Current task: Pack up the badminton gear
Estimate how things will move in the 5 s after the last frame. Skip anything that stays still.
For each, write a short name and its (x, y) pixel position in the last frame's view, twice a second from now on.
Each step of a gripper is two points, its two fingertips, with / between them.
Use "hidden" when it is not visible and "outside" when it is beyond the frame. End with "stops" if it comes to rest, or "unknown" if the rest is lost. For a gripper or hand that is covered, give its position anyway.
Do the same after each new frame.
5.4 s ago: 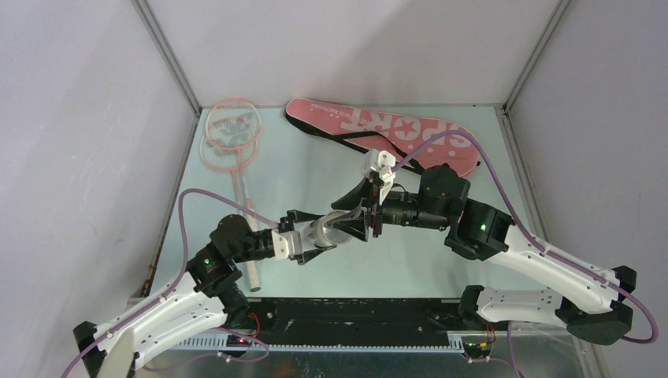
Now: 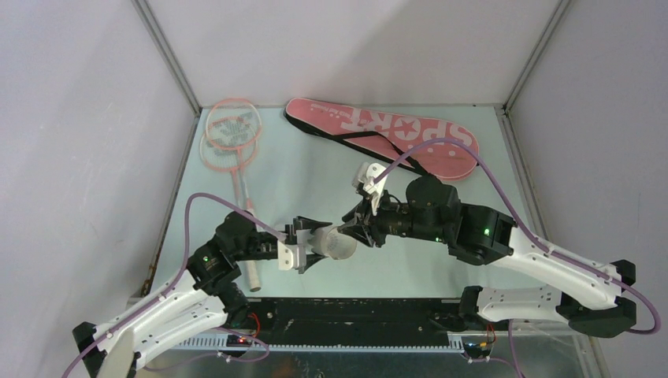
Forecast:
robot's left gripper: (333, 229)/(334, 253) (333, 230)/(333, 254) (332, 231)/(332, 256) (332, 235)/(331, 260) (332, 236)/(331, 261) (334, 236)/(333, 261) (336, 245)/(331, 268) (339, 243)/(332, 265) (340, 235)/(335, 259) (341, 235)/(336, 259) (347, 230)/(344, 254)
robot's right gripper: (338, 226)/(342, 218) (344, 228)/(353, 212) (346, 228)/(356, 211) (346, 240)/(357, 220) (343, 242)/(354, 223) (351, 241)/(363, 218) (370, 258)/(378, 217) (359, 260)/(365, 228) (351, 254)/(358, 231) (352, 241)/(352, 240) (365, 237)/(365, 236)

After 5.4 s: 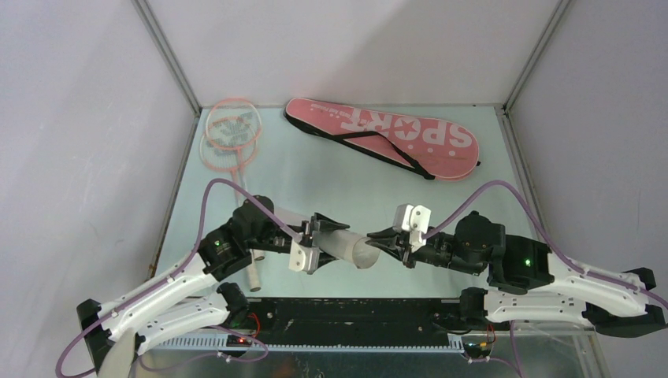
robot's right gripper: (367, 237)/(367, 236) (365, 231)/(367, 225) (376, 227)/(376, 227) (383, 230)/(383, 230) (372, 238)/(373, 238) (369, 234)/(369, 234) (366, 232)/(366, 232) (367, 230)/(367, 230) (366, 226)/(366, 226) (361, 232)/(366, 223) (350, 226)/(357, 211)

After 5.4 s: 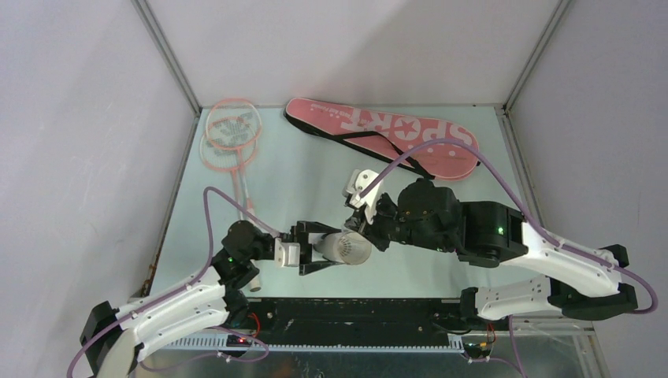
white shuttlecock tube: (335, 246) (334, 244) (333, 241) (331, 239) (330, 236) (329, 233) (328, 231) (326, 228) (325, 225) (324, 223) (322, 220)
robot's left gripper: (348, 235)/(347, 260) (346, 223)/(349, 247) (344, 222)/(347, 247) (340, 213)/(346, 236) (334, 207)/(342, 230) (332, 206)/(341, 228) stops
robot's right gripper: (345, 224)/(346, 222) (343, 231)/(345, 224) (334, 224)/(337, 214) (323, 224)/(326, 206) (328, 217)/(337, 185) (356, 167)/(381, 147) (347, 179)/(371, 159) (334, 181)/(358, 160) (335, 176)/(362, 155) (372, 191)/(399, 168) (342, 219)/(362, 189)

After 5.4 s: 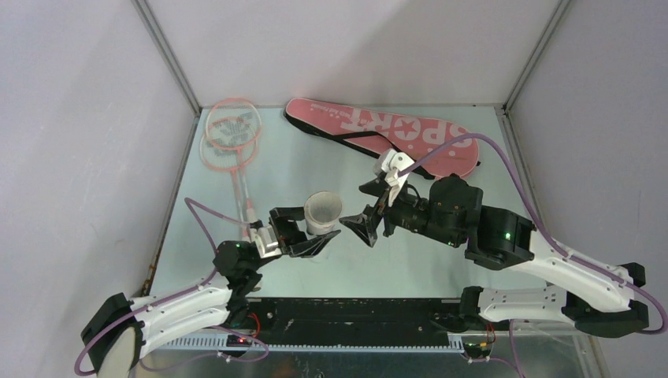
robot's right gripper: (340, 218)/(358, 188) (342, 215)/(359, 186) (338, 225)/(352, 196) (350, 220)/(365, 191) (338, 212)/(353, 185) (335, 211)/(350, 184) (342, 220)/(356, 186) (323, 203)/(342, 172) (324, 201)/(345, 170) (313, 213)/(328, 181) (323, 199)/(343, 171)

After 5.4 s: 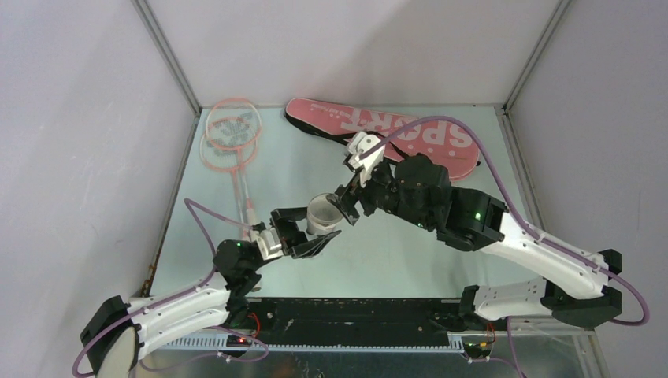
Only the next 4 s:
robot's right gripper: (328, 196)/(349, 168) (334, 198)/(351, 164) (328, 237)/(329, 207) (325, 225)/(325, 225) (329, 224)/(329, 224) (318, 220)/(318, 220) (318, 222)/(318, 222) (316, 229)/(317, 214) (313, 229)/(317, 196)

